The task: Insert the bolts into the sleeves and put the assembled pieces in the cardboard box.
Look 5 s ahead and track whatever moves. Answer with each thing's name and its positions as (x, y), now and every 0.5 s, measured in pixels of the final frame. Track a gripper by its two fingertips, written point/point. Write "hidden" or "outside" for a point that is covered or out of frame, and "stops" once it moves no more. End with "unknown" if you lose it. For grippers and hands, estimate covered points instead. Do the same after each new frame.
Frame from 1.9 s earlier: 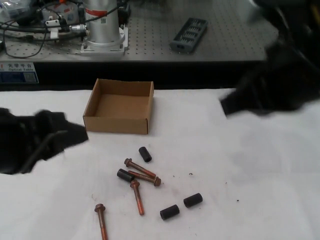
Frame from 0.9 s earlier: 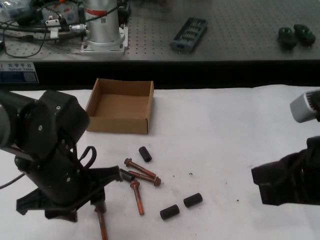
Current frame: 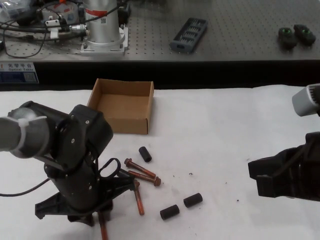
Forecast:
copper bolt: (102, 223) (118, 223) (103, 182) (87, 140) (77, 107) (74, 102) (79, 98) (110, 96) (140, 93) (161, 96) (165, 109)
black sleeve: (193, 200) (193, 200) (193, 200) (193, 200) (193, 200) (193, 201) (195, 199) (205, 184) (214, 170) (211, 165) (188, 174)
robot's left gripper: (87, 239)/(105, 234) (98, 236)/(103, 234) (81, 105)/(85, 103) (30, 102)/(34, 101) (73, 120)/(77, 119) (71, 115)/(74, 114) (69, 113)/(72, 112) (72, 116)/(75, 116) (117, 96)/(119, 95) (164, 120)/(166, 119) (163, 120)/(166, 120)
robot's right gripper: (258, 165)/(262, 164) (258, 165)/(262, 164) (243, 138)/(248, 131) (208, 168)/(212, 152) (202, 191)/(204, 176) (199, 204)/(200, 188) (199, 213)/(200, 202) (194, 202)/(197, 198) (221, 149)/(223, 146) (219, 173)/(221, 169) (201, 173)/(203, 171)

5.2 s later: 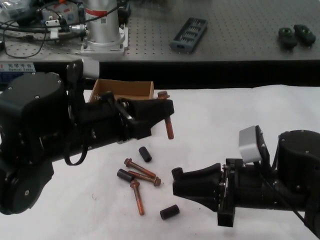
copper bolt: (166, 115) (170, 131) (171, 134) (171, 135) (171, 136) (173, 145) (173, 158) (166, 118) (157, 74) (145, 53) (135, 77)
black sleeve: (178, 178) (176, 171) (175, 169) (175, 165) (174, 158) (173, 157) (173, 155) (166, 115) (157, 71) (144, 49) (134, 74)
robot's left gripper: (165, 125)/(167, 126) (169, 142)/(172, 142) (170, 144)/(172, 144) (170, 143)/(172, 144) (170, 147)/(173, 148) (172, 157)/(174, 158) (161, 154)/(176, 159) (147, 127)/(162, 133) (34, 101)/(65, 109) (24, 116)/(50, 121) (26, 178)/(51, 180)
robot's right gripper: (181, 186)/(183, 182) (176, 178)/(178, 174) (176, 178)/(178, 174) (175, 172)/(177, 169) (172, 165)/(174, 162) (172, 160)/(173, 157) (171, 157)/(172, 153) (171, 155)/(172, 152) (155, 71)/(158, 68) (141, 43)/(144, 42) (131, 81)/(135, 80)

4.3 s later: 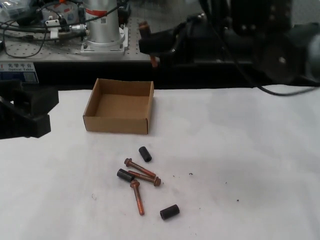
copper bolt: (149, 44) (139, 67) (129, 91) (119, 115) stops
black sleeve: (147, 40) (138, 64) (129, 89) (119, 114) (119, 114) (119, 114) hidden hidden hidden (119, 114) (119, 114)
robot's left gripper: (23, 116)/(50, 120) (25, 148)/(51, 150) (26, 178)/(51, 180) (31, 179)/(56, 181) (34, 163)/(58, 164) (29, 157)/(54, 158) stops
robot's right gripper: (147, 43)/(151, 41) (134, 65)/(137, 64) (120, 96)/(123, 95) (119, 94)/(133, 90) (129, 144)/(139, 137) (132, 141)/(142, 134) (139, 168)/(149, 160) (138, 172)/(148, 166) (145, 171)/(147, 170) (145, 149)/(147, 148) (132, 158)/(144, 150)

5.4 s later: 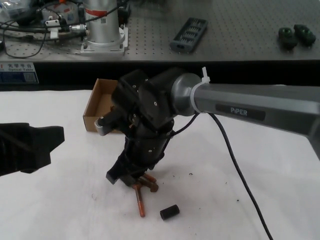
copper bolt: (141, 172) (143, 168) hidden (142, 161) (103, 203) (106, 215) (106, 215) (106, 215) (106, 215) (108, 214) (111, 214)
copper bolt: (143, 182) (149, 177) (151, 175) (142, 170) (102, 211) (104, 226) (104, 226) (104, 226) (104, 226) (106, 225) (108, 224)
robot's left gripper: (29, 156)/(54, 158) (29, 156)/(54, 158) (29, 156)/(54, 158) (29, 156)/(54, 158) (17, 147)/(43, 148) (2, 143)/(30, 144) (1, 139)/(27, 135) (36, 161)/(59, 148) (93, 195)/(114, 185) (102, 220)/(123, 209) (86, 239)/(108, 227)
robot's right gripper: (132, 177)/(143, 168) (146, 174)/(155, 167) (149, 173)/(154, 170) (146, 163)/(152, 163) (102, 195)/(108, 194) (92, 211)/(113, 208) (121, 193)/(134, 188) (190, 191)/(202, 185) (225, 144)/(239, 141) (224, 141)/(237, 137) (224, 141)/(237, 137)

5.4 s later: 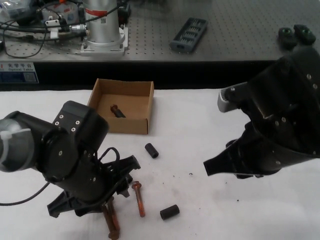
copper bolt: (113, 214) (114, 213) (116, 213) (118, 211) (122, 211) (127, 210) (132, 210) (133, 211) stops
copper bolt: (110, 223) (111, 222) (113, 222) (114, 221) (115, 221) (116, 221) (117, 221) (117, 221) (114, 222) (109, 222) (107, 223)
robot's left gripper: (96, 226)/(116, 213) (99, 224)/(119, 212) (103, 228)/(121, 219) (104, 229)/(114, 225) (99, 220)/(118, 211) (109, 218)/(126, 207) (126, 203)/(139, 194) (114, 210)/(128, 202) (119, 222)/(135, 217) (111, 224)/(127, 220) (118, 230)/(135, 227)
robot's right gripper: (229, 163)/(243, 159) (227, 159)/(240, 156) (225, 159)/(238, 156) (223, 160)/(236, 157) stops

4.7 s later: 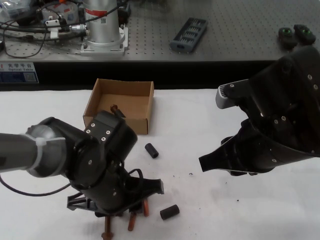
copper bolt: (134, 212) (133, 212) (128, 211) (143, 200) (73, 118) (68, 173) (50, 161) (36, 148) (35, 133) (44, 100) (98, 94)
copper bolt: (145, 198) (145, 198) (145, 198) (150, 198) (154, 197) stops
black sleeve: (151, 151) (151, 151) (151, 151) (151, 151) (151, 151) (151, 151) (151, 151) (151, 148) (151, 134) (162, 108) (178, 126)
robot's left gripper: (117, 228)/(133, 225) (117, 229)/(133, 227) (113, 228)/(126, 229) (134, 217)/(138, 216) (68, 145)/(72, 143) (68, 202)/(72, 199) (34, 179)/(37, 175) (36, 177)/(39, 173) (34, 174)/(37, 170) (36, 142)/(38, 138) (81, 102)/(83, 99)
robot's right gripper: (222, 159)/(235, 156) (222, 159)/(235, 156) (222, 159)/(235, 156) (222, 159)/(235, 156) (217, 157)/(229, 152) (175, 147)/(185, 142) (154, 143)/(165, 138) (151, 151)/(162, 146) (157, 153)/(161, 150) (158, 85)/(163, 83) (182, 119)/(185, 116)

